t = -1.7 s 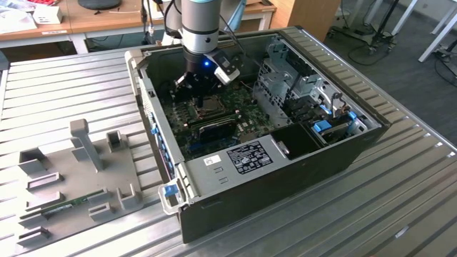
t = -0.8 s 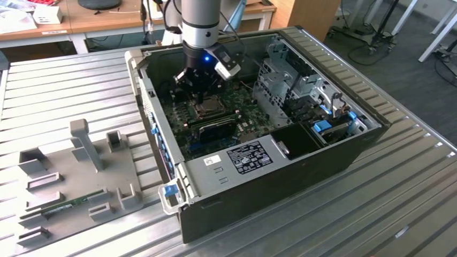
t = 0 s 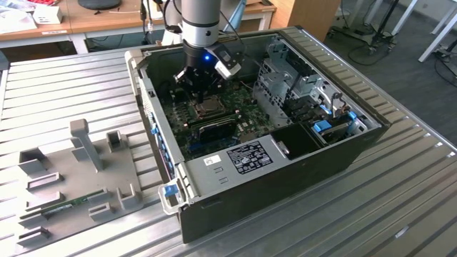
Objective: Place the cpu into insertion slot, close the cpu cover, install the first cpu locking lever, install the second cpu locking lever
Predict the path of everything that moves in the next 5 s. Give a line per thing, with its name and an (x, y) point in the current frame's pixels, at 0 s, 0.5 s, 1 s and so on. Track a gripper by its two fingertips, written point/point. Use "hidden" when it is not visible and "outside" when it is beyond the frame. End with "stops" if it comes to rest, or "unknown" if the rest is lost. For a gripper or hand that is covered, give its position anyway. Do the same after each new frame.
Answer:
gripper: (201, 101)/(200, 101) (202, 100)/(202, 100) (206, 99)/(206, 99) stops

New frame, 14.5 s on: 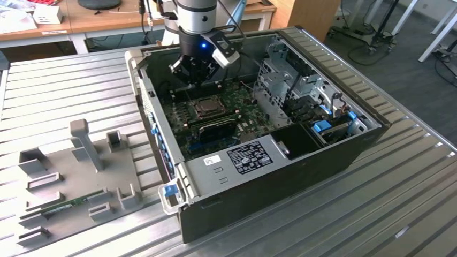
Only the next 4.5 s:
gripper: (198, 93)/(198, 93) (197, 93)/(197, 93) (194, 94)/(194, 94) (190, 95)/(190, 95) (189, 95)/(189, 95) (189, 95)/(189, 95) (188, 95)/(187, 95) (186, 95)/(186, 95) stops

